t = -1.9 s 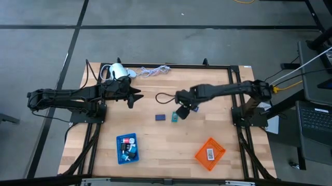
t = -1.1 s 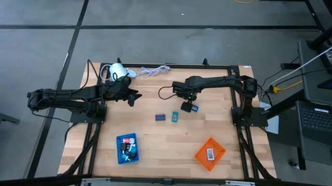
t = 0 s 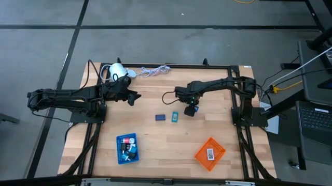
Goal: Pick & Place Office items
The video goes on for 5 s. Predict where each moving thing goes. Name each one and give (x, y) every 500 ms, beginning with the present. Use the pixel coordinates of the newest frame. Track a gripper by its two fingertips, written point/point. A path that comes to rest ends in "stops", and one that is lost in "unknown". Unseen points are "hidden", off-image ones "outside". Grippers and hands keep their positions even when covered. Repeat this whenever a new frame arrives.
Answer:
blue labelled eraser: (194, 108) (192, 108) (163, 102) (169, 126) (179, 149) hidden hidden hidden (208, 152) stops
robot's right gripper: (192, 112)/(194, 104) (188, 110)/(190, 106) (161, 103)/(164, 101) (163, 124)/(165, 121) (180, 158)/(184, 155) (199, 158)/(205, 157) (207, 152)/(213, 152) (196, 151)/(206, 151) (176, 111)/(183, 113) (169, 101)/(177, 102) (170, 109)/(177, 110)

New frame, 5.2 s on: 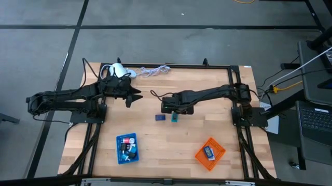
teal eraser: (175, 117) (175, 117) (172, 113) (168, 109) (172, 113) (191, 135) (206, 157) (205, 162) (205, 161) stops
robot's right gripper: (170, 112)/(178, 112) (171, 114)/(179, 114) (172, 117)/(179, 117) (169, 117)/(173, 117) (167, 106)/(170, 106) (190, 139)/(194, 137) (205, 160)/(210, 158) (202, 163)/(211, 159) (202, 161)/(210, 158) (180, 142)/(187, 140) (166, 116)/(170, 109)

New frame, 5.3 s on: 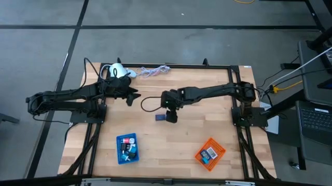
dark blue eraser: (160, 117) (160, 117) (160, 117) (160, 117) (160, 116) (174, 118) hidden hidden hidden hidden hidden
robot's left gripper: (139, 91)/(141, 95) (138, 91)/(141, 94) (138, 92)/(141, 95) (140, 91)/(142, 95) (140, 91)/(143, 94) (142, 89)/(144, 93) (143, 89)/(146, 93) (144, 89)/(146, 93) (144, 89)/(146, 93) (143, 86)/(145, 89) (143, 83)/(145, 84)
robot's right gripper: (167, 114)/(168, 107) (165, 119)/(165, 112) (162, 120)/(163, 113) (163, 120)/(164, 114) (163, 120)/(164, 116) (176, 122)/(177, 118) (192, 137)/(194, 133) (208, 157)/(211, 152) (205, 160)/(209, 155) (206, 162)/(213, 154) (186, 158)/(191, 148)

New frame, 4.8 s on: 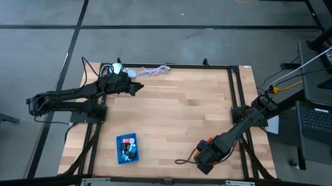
robot's left gripper: (141, 84)/(144, 86) (131, 66)/(128, 69) (100, 93)/(91, 100) (105, 104)/(98, 111) (118, 97)/(113, 104) (125, 92)/(122, 98) (129, 91)/(128, 97) (129, 91)/(128, 97) (129, 92)/(128, 97) (129, 95)/(127, 100) (129, 107)/(125, 113)
robot's right gripper: (209, 166)/(215, 157) (178, 115)/(184, 105) (198, 106)/(198, 92) (224, 108)/(221, 96) (225, 106)/(222, 96) (220, 109)/(219, 98) (216, 111)/(216, 101) (214, 113)/(215, 104) (215, 115)/(215, 107) (214, 117)/(215, 109) (222, 133)/(218, 125)

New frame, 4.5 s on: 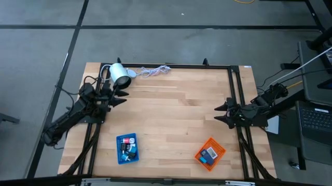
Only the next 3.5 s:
robot's left gripper: (129, 95)/(127, 100) (129, 107)/(125, 113) stops
robot's right gripper: (214, 117)/(215, 109) (222, 133)/(218, 125) stops

